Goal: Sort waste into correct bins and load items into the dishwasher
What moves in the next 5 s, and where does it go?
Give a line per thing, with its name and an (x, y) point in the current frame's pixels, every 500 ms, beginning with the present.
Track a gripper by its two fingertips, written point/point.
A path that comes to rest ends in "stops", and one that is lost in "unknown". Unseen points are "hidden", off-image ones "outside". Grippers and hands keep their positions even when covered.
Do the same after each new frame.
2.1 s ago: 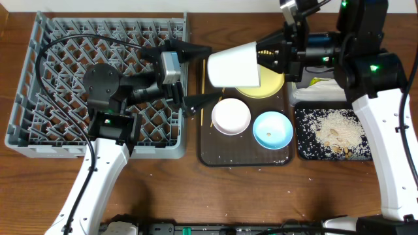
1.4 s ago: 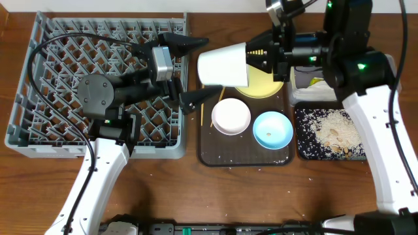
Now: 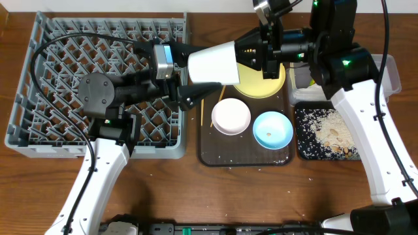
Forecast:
white cup: (214, 64) (214, 62) (190, 58) (161, 53) (132, 48) (125, 56) hidden (143, 48) (150, 45) (150, 51) (151, 56)
robot's left gripper: (210, 45)/(219, 74) (209, 43)/(219, 71) (205, 40)/(215, 68) (149, 33)/(164, 44) (112, 55)/(136, 56) (103, 74)/(129, 76) (118, 44)/(142, 49) (130, 49)/(151, 54) (135, 41)/(156, 46) (135, 45)/(158, 50) (123, 35)/(155, 42)
robot's right gripper: (222, 52)/(222, 52) (222, 56)/(222, 49) (246, 48)/(246, 34) (265, 39)/(269, 31) (266, 46)/(273, 41) (265, 52)/(274, 47) (265, 60)/(274, 55) (267, 68)/(277, 63) (267, 71)/(277, 67) stops

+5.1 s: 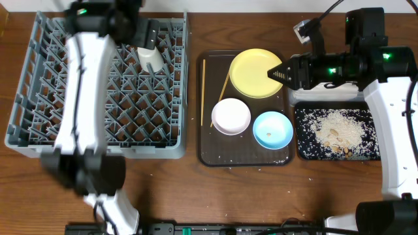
pale pink bowl: (231, 116) (231, 116) (231, 116) (231, 116) (231, 116) (231, 116) (231, 116) (231, 116) (231, 116) (231, 114) (229, 103)
robot's left gripper: (118, 29)/(151, 36) (112, 56)/(151, 68) (114, 100)/(153, 117) (158, 110)/(187, 127) (198, 108)/(222, 128) (201, 98)/(225, 118) (206, 95)/(229, 114) (206, 94)/(227, 113) (211, 100)/(222, 110) (215, 101)/(216, 102) (216, 84)/(217, 84)
robot's right gripper: (269, 74)/(279, 70) (271, 85)/(283, 81) (269, 104)/(282, 100) (281, 109)/(294, 107) (326, 155)/(343, 152) (325, 191)/(365, 185) (323, 196)/(363, 190) (322, 207)/(361, 203) stops

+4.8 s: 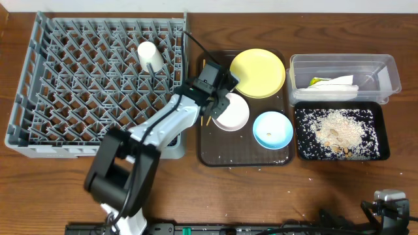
pale pink bowl: (231, 112) (227, 89) (169, 44) (156, 37) (162, 44) (164, 46) (167, 49) (170, 50) (174, 52) (176, 53) (176, 54)
robot's left gripper: (216, 98)/(217, 99) (208, 72)/(209, 73) (148, 26)/(149, 26) (152, 24)/(152, 25) (161, 29)/(161, 30) (165, 30)/(165, 31) (167, 33)/(167, 34) (179, 34)/(181, 41) (177, 21)/(183, 36) (174, 15)/(183, 31) (171, 21)/(172, 21)

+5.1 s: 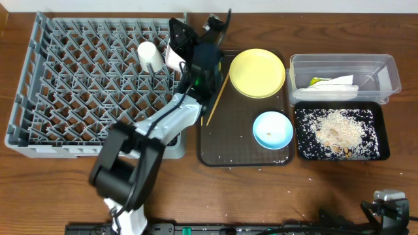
robot's left gripper: (169, 21)/(170, 22) (152, 33)/(154, 34) (166, 36)/(167, 36) (178, 39)/(179, 39) (178, 44)/(179, 45) (171, 38)/(173, 39) (165, 36)/(166, 36) (171, 45)/(173, 45) (184, 52)/(208, 64) (179, 48)/(205, 63) (179, 46)/(204, 62)

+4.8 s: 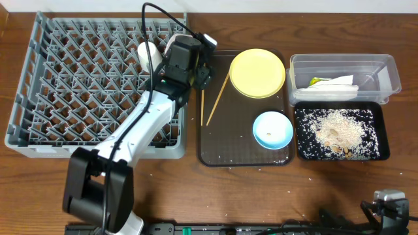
pale pink bowl: (177, 50) hidden hidden hidden hidden (136, 42) hidden hidden hidden hidden hidden
robot's left gripper: (179, 49)/(204, 65) (172, 45)/(195, 58) (172, 47)/(186, 54) (172, 46)/(186, 53) (164, 32)/(180, 39) (144, 35)/(161, 41) (115, 45)/(132, 48) (121, 39)/(138, 42) (120, 40)/(137, 44) (120, 43)/(136, 47) (117, 43)/(141, 50)

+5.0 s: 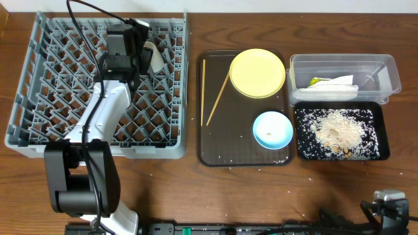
light blue bowl: (273, 130) (273, 130) (273, 130) (273, 130) (273, 130) (273, 130) (273, 130) (267, 135) (261, 135) (223, 81) (120, 23)
robot's left gripper: (117, 43)/(141, 50) (109, 41)/(140, 50) (165, 50)/(195, 67) (222, 83)/(244, 103) (242, 110)/(259, 131) (250, 114)/(266, 135) (250, 116)/(262, 131) (251, 124)/(257, 131) (252, 120)/(253, 121) (200, 52)/(201, 53) (96, 19)/(97, 19)

